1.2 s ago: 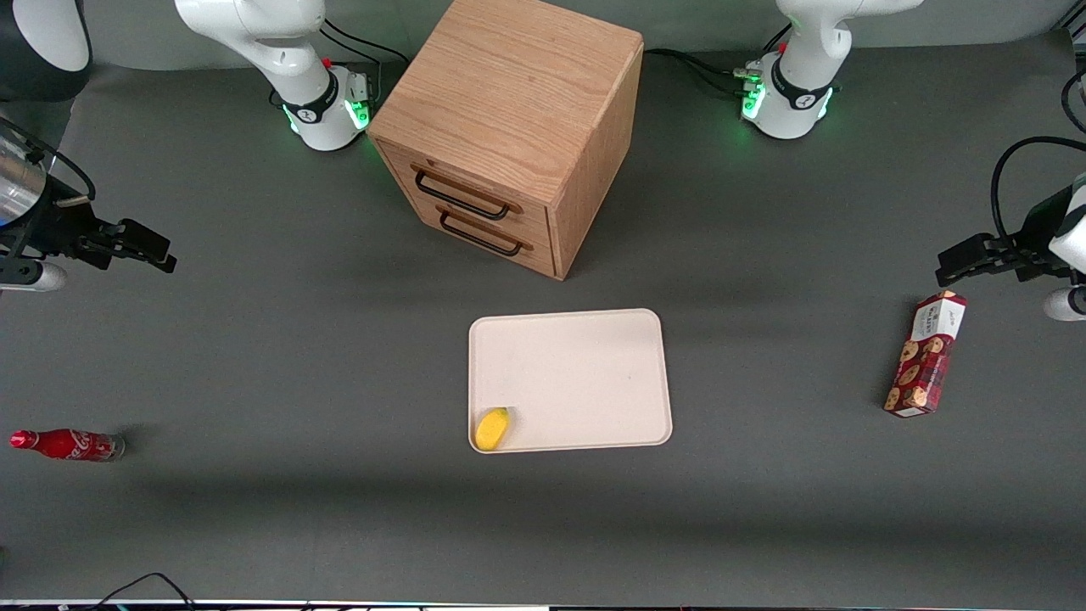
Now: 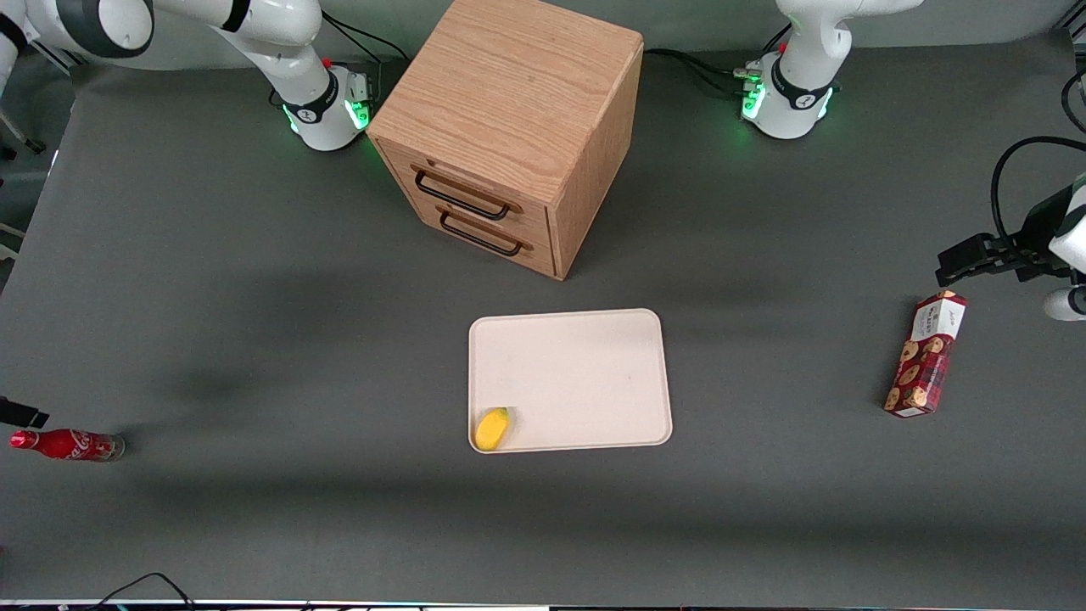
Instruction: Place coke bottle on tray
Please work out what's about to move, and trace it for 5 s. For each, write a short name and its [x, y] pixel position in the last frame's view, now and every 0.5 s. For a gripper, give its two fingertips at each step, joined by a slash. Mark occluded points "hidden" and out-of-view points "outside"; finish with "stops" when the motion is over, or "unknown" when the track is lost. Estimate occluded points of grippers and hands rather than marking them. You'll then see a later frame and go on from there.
red coke bottle: [71, 445] [71, 445] [71, 445] [71, 445] [71, 445] [63, 443] [87, 399] [267, 346] [424, 332] [492, 342] [490, 348]
gripper: outside/[45, 420] outside/[41, 452] [5, 438]/[56, 452] [19, 446]/[53, 455] [31, 450]/[48, 454] [18, 449]/[36, 454] [37, 409]/[60, 413] [221, 351]/[243, 356] [415, 326]/[434, 334] [474, 344]/[491, 352] [475, 353]/[491, 361]

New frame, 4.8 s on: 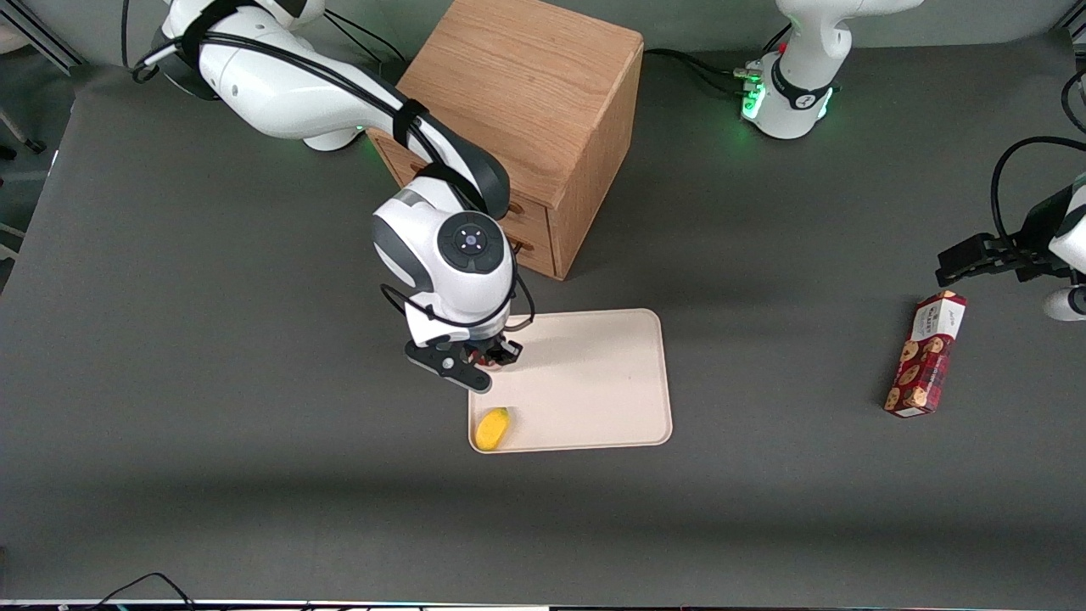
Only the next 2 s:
gripper: [472, 352]/[489, 360] [476, 354]/[492, 361] [457, 353]/[501, 374] [328, 338]/[388, 350] [118, 315]/[181, 315]

